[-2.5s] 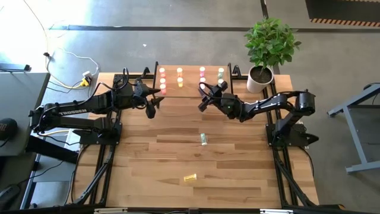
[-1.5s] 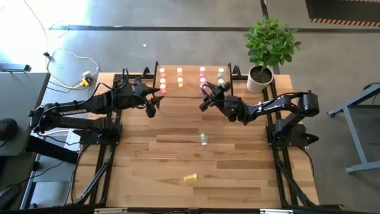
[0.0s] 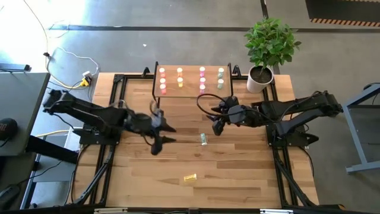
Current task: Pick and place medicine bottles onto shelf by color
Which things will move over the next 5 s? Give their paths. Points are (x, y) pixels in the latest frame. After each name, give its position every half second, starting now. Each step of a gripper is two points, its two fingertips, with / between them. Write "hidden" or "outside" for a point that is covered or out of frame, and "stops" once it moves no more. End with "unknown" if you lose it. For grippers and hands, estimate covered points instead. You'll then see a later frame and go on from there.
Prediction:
yellow medicine bottle: (190, 177) (190, 177) (190, 177) (190, 177) (190, 177) (191, 177) (191, 171) (189, 151) (180, 132) (178, 122) (178, 110)
robot's left gripper: (176, 132)/(176, 140) (180, 152)/(181, 160) (188, 161)/(189, 169) (188, 172)/(189, 180) (188, 174)/(188, 182) (188, 176)/(188, 179) (190, 172)/(191, 176) (188, 150)/(188, 154) (178, 132)/(180, 135) (179, 125)/(180, 129) (180, 112)/(180, 115)
robot's right gripper: (207, 115)/(211, 109) (209, 118)/(213, 112) (210, 119)/(215, 113) (211, 119)/(215, 113) (212, 120)/(216, 114) (211, 123)/(215, 117) (208, 129)/(211, 123) (206, 133)/(206, 125) (200, 125)/(200, 116) (187, 108)/(188, 101) (182, 96)/(183, 91)

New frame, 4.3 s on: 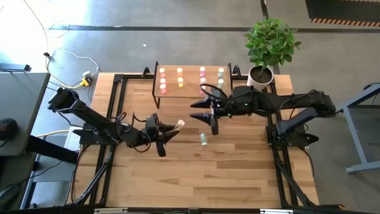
yellow medicine bottle: (178, 126) (179, 115) (177, 102) (178, 100) (178, 100) (178, 100) (179, 96) (183, 83) (186, 74) (184, 80) (181, 88)
robot's left gripper: (179, 127)/(180, 131) (180, 117)/(180, 121) (179, 105)/(178, 108) (179, 103)/(178, 106) (179, 103)/(179, 106) (179, 103)/(179, 106) (180, 100)/(179, 107) (178, 96)/(178, 102) (169, 85)/(171, 91) (159, 74)/(165, 81) (159, 74)/(164, 81)
robot's right gripper: (191, 115)/(191, 107) (183, 100)/(185, 94) (180, 95)/(182, 91) (176, 99)/(178, 94) (177, 98)/(178, 94) (177, 99)/(178, 96) (178, 95)/(180, 92) (182, 82)/(184, 79) (184, 70)/(187, 66) (181, 82)/(183, 77) (179, 90)/(180, 86)

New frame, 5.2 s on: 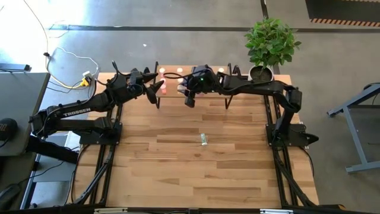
robot's left gripper: (159, 74)/(164, 81) (159, 76)/(164, 83) (159, 76)/(164, 83) (159, 76)/(164, 83) (159, 77)/(164, 83) (159, 77)/(164, 83) (159, 77)/(164, 83) (162, 80)/(166, 87) (166, 90)/(168, 100) (169, 100)/(170, 111) (171, 110)/(170, 121)
robot's right gripper: (178, 91)/(179, 86) (178, 93)/(179, 89) (179, 91)/(180, 87) (179, 91)/(180, 87) (179, 91)/(180, 86) (178, 91)/(179, 85) (176, 89)/(178, 82) (178, 85)/(181, 78) (189, 93)/(193, 88) (201, 110)/(205, 105) (212, 119)/(217, 113)

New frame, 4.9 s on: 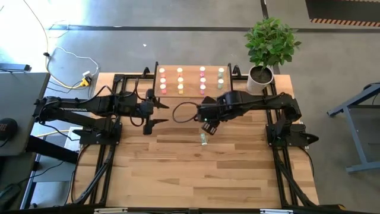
green medicine bottle: (204, 139) (204, 139) hidden hidden hidden hidden hidden (185, 128) stops
robot's left gripper: (169, 109)/(169, 120) (173, 112)/(172, 123) (173, 113)/(172, 123) (173, 113)/(172, 123) (172, 113)/(172, 123) (172, 112)/(172, 123) (168, 119)/(167, 129) (166, 125)/(166, 133) (170, 124)/(173, 127) (175, 127)/(178, 128) (179, 131)/(182, 131)
robot's right gripper: (211, 117)/(215, 111) (218, 131)/(222, 125) (208, 140)/(213, 137) (203, 142)/(209, 139) (202, 143)/(208, 140) (204, 145)/(208, 143) (198, 147)/(200, 145) (190, 133)/(191, 129) (188, 128)/(186, 124) (186, 125)/(184, 121) (185, 125)/(182, 122)

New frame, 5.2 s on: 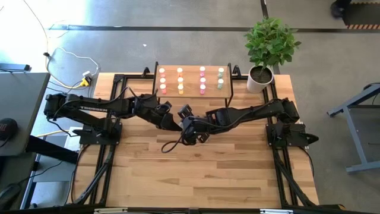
green medicine bottle: (183, 125) (183, 125) (183, 125) (182, 117) (184, 111) (185, 108) (186, 106) stops
robot's left gripper: (180, 131)/(182, 130) (181, 131)/(182, 131) (181, 130)/(182, 130) (182, 124)/(183, 124) (185, 113)/(186, 115) (187, 108)/(188, 111) (188, 108)/(188, 112) (187, 107)/(188, 111) (187, 107)/(188, 111) (188, 108)/(188, 113) (187, 107)/(188, 117)
robot's right gripper: (185, 125)/(182, 121) (184, 125)/(182, 121) (184, 128)/(181, 122) (187, 124)/(185, 116) (189, 115)/(192, 107) (189, 99)/(195, 94) (187, 101)/(192, 97) (185, 106)/(190, 102) (185, 106)/(188, 104) stops

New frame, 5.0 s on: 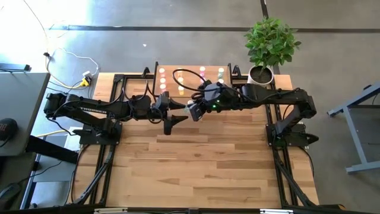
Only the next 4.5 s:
green medicine bottle: (189, 106) (205, 95) (221, 84) (223, 84) (222, 87) (222, 89) stops
robot's left gripper: (187, 107)/(188, 117) (186, 100)/(188, 110) (185, 95)/(188, 105) (183, 89)/(187, 98) (182, 86)/(186, 95) stops
robot's right gripper: (188, 106)/(191, 104) (211, 88)/(214, 86) (233, 75)/(237, 73) (231, 83)/(235, 81) (220, 93)/(223, 90) (219, 91)/(222, 88) stops

